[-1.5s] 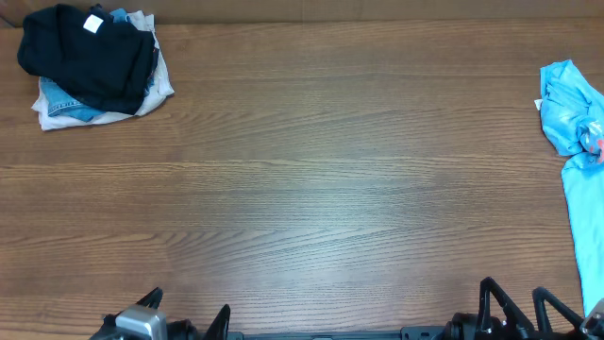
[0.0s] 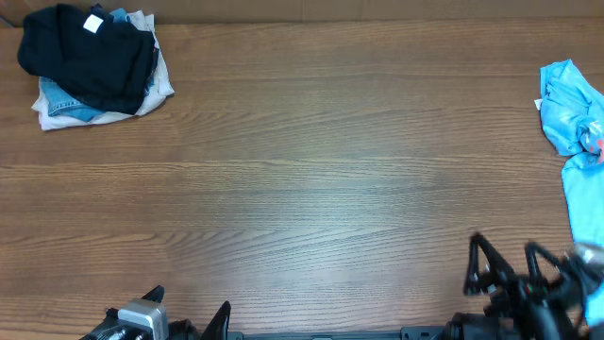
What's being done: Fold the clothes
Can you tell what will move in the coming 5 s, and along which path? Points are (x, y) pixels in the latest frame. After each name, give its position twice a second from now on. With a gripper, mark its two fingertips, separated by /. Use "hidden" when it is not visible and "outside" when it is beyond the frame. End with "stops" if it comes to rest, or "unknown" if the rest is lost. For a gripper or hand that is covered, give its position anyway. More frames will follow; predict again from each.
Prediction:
robot's left gripper: (163, 287)/(224, 299) (163, 288)/(223, 299) (163, 288)/(223, 299) (163, 288)/(223, 299) (163, 288)/(223, 299) (163, 288)/(223, 299) (163, 288)/(223, 299) (164, 276)/(221, 283) (169, 226)/(219, 231) (160, 206)/(206, 202) (152, 202)/(196, 192)
robot's right gripper: (472, 235)/(526, 241) (442, 212)/(497, 199) (436, 190)/(486, 180) (433, 188)/(480, 181) (427, 193)/(472, 190) stops

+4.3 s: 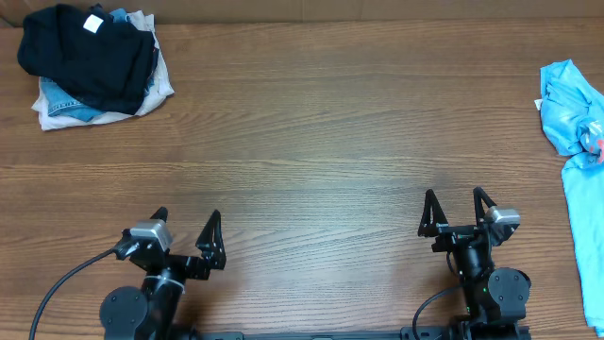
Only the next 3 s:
robot's left gripper: (165, 209)/(213, 209) (153, 203)/(198, 194) (149, 205)/(194, 194) stops

